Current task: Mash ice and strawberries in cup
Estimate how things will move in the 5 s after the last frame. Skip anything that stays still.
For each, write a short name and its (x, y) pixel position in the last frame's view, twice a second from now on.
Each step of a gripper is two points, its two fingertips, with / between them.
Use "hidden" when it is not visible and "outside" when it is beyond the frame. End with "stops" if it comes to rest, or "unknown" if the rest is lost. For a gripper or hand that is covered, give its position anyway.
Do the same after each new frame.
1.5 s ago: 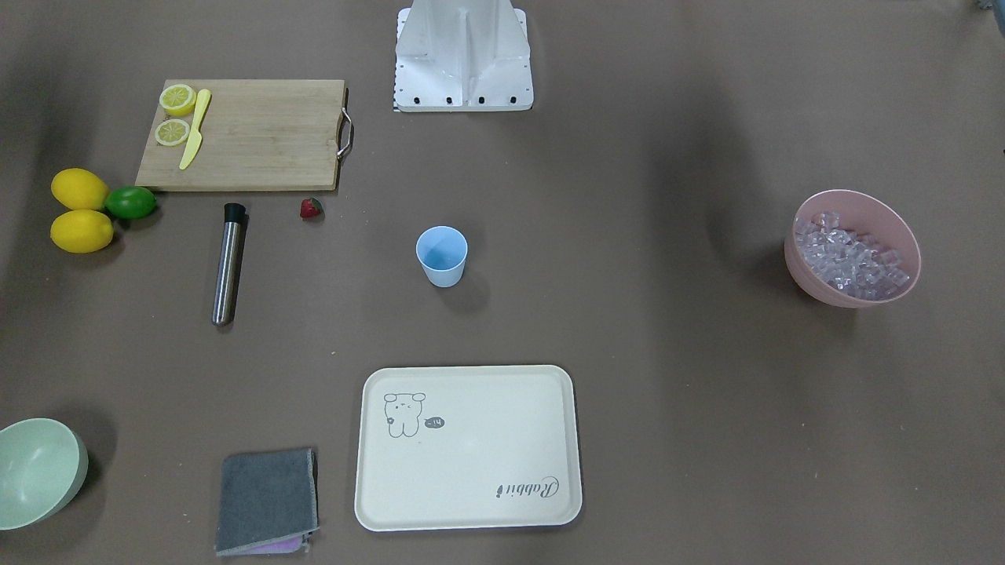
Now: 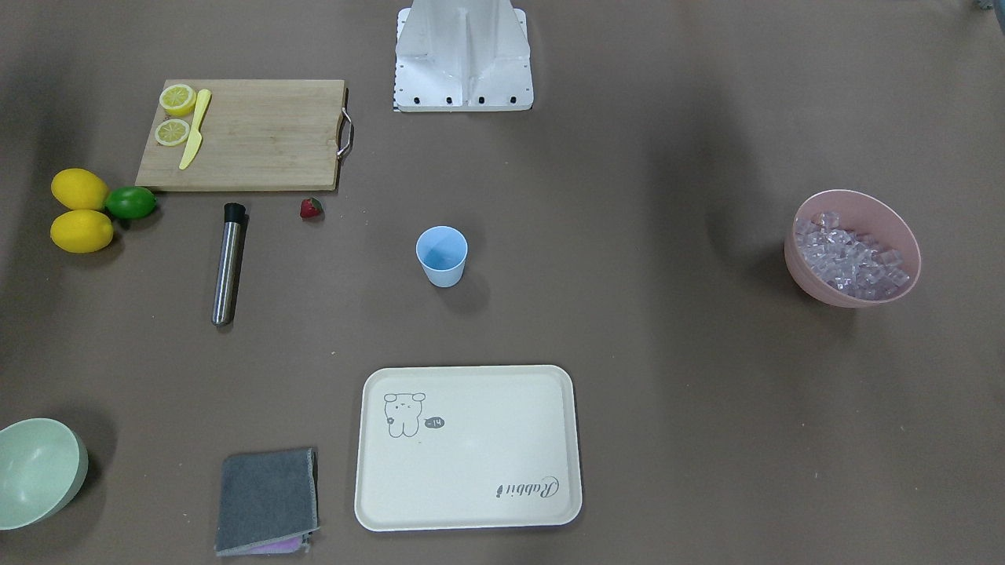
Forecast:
robot's left gripper: outside outside outside outside/(999, 195) (983, 236)/(920, 219) (921, 242)/(863, 228) (898, 248)/(842, 232) (888, 251)/(833, 234) (879, 252)/(825, 235) (870, 252)/(826, 238) (868, 253)/(830, 240)

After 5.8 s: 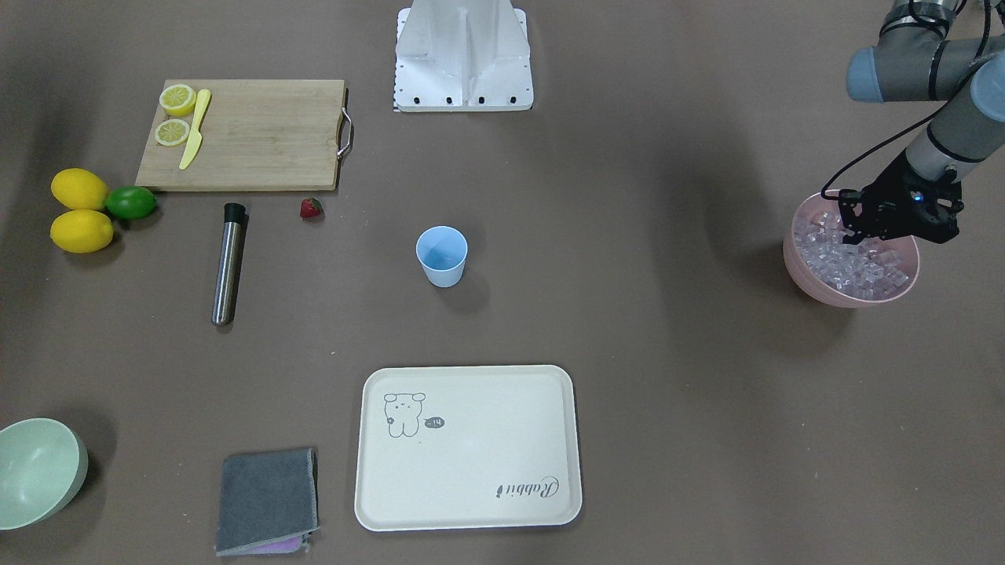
clear ice cube: (853, 251) (853, 251) (853, 251) (853, 251) (854, 252) (854, 253) (857, 254) (752, 250) (637, 244) (530, 239) (463, 233)
robot's left gripper: (847, 245)/(847, 245) (851, 246)/(838, 242) (873, 251)/(828, 236) (873, 256)/(828, 241) (864, 255)/(835, 245) (864, 255)/(846, 249) (864, 256)/(846, 249) (804, 266)/(785, 259) (652, 258)/(635, 251) (533, 236)/(516, 229) (471, 233)/(454, 226)

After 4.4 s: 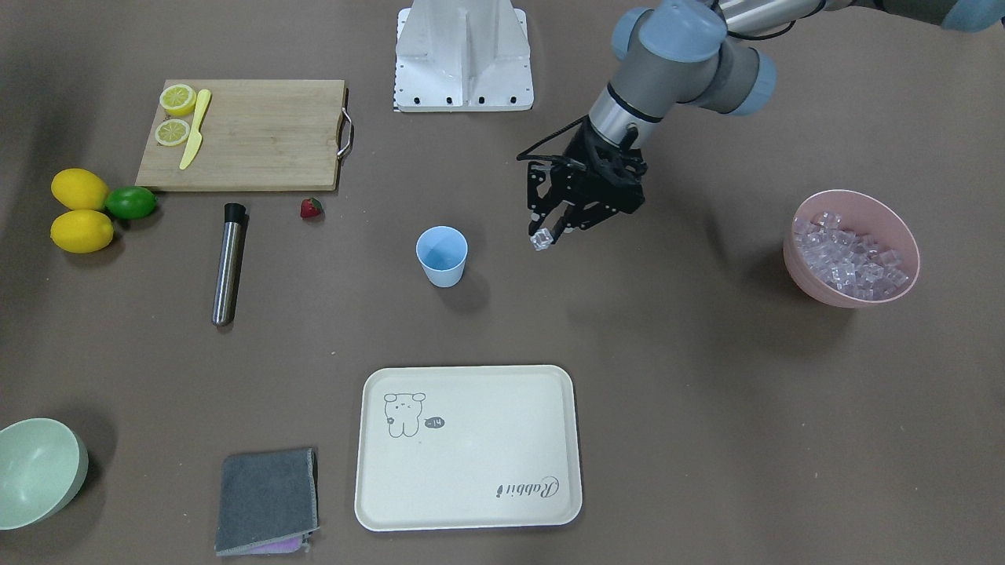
clear ice cube: (542, 240) (471, 233) (453, 246) (442, 262) stops
robot's left gripper: (546, 238)/(530, 232) (478, 233)/(461, 226) (458, 235)/(441, 229) (459, 234)/(431, 222) (505, 238)/(452, 219) (605, 238)/(549, 216) (745, 260)/(688, 232) (862, 255)/(803, 227) (897, 247)/(840, 222) (892, 244)/(837, 225) (876, 244)/(828, 227)

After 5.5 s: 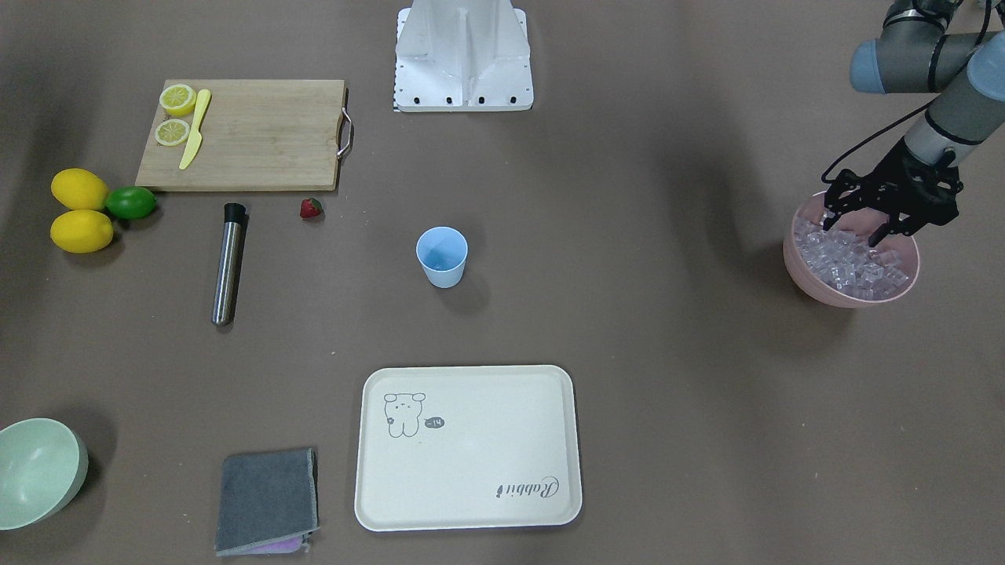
clear ice cube: (839, 239) (839, 239) (840, 239) (841, 240) (829, 243) (812, 248) (704, 247) (566, 244) (456, 237) (452, 246) (448, 256)
robot's left gripper: (868, 244)/(826, 229) (864, 244)/(823, 228) (862, 244)/(825, 230) (851, 243)/(831, 235) (842, 236)/(826, 229) (825, 246)/(809, 238) (709, 257)/(694, 248) (538, 251)/(522, 244) (462, 238)/(447, 231) (448, 230)/(433, 223) (459, 231)/(422, 216)

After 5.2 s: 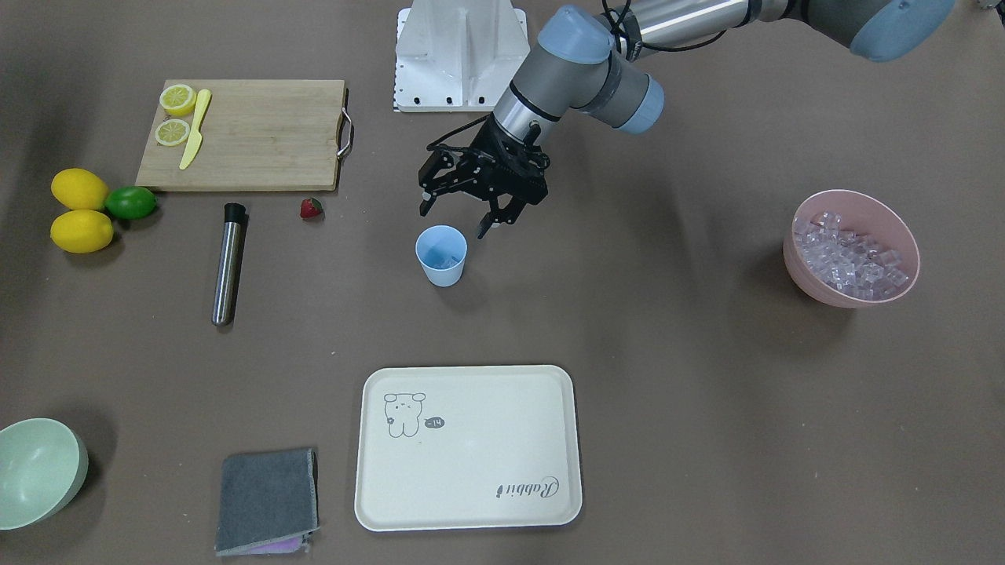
robot's left gripper: (477, 234)/(427, 213) (567, 243)/(516, 223) (717, 251)/(663, 228) (839, 257)/(782, 230) (872, 275)/(816, 247) (879, 287)/(823, 259) (879, 286)/(823, 258) (867, 278)/(813, 251) stops

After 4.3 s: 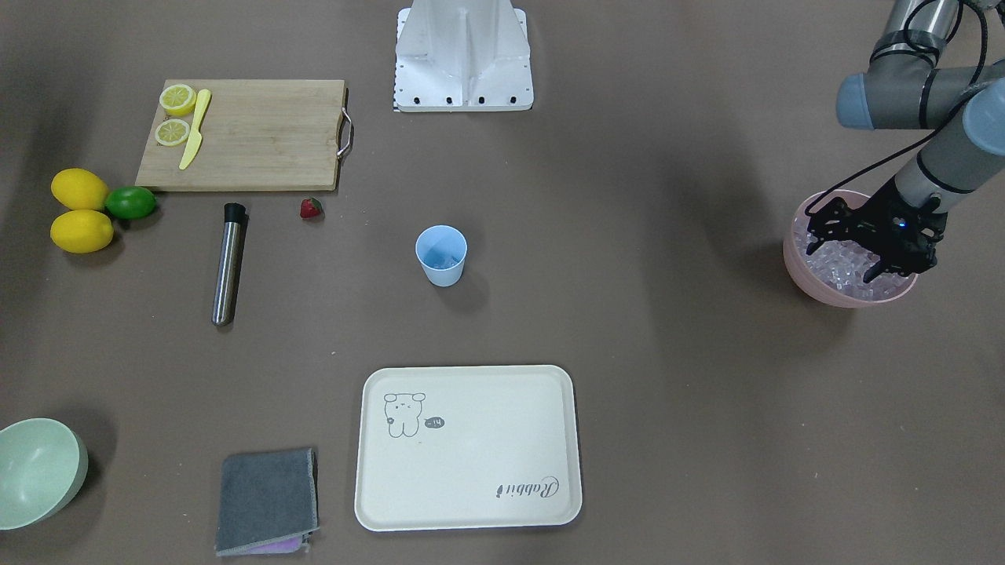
clear ice cube: (837, 270) (837, 270) (836, 270) (833, 269) (821, 268) (794, 268) (767, 267) (715, 263) (618, 253) (522, 242) (458, 235)
robot's left gripper: (863, 279)/(810, 252) (864, 279)/(812, 254) (857, 279)/(812, 257) (843, 276)/(818, 263) (844, 273)/(819, 260) (848, 271)/(822, 256) (816, 275)/(789, 261) (705, 270)/(680, 258) (587, 256)/(563, 246) (511, 239)/(486, 229) (462, 240)/(437, 231)

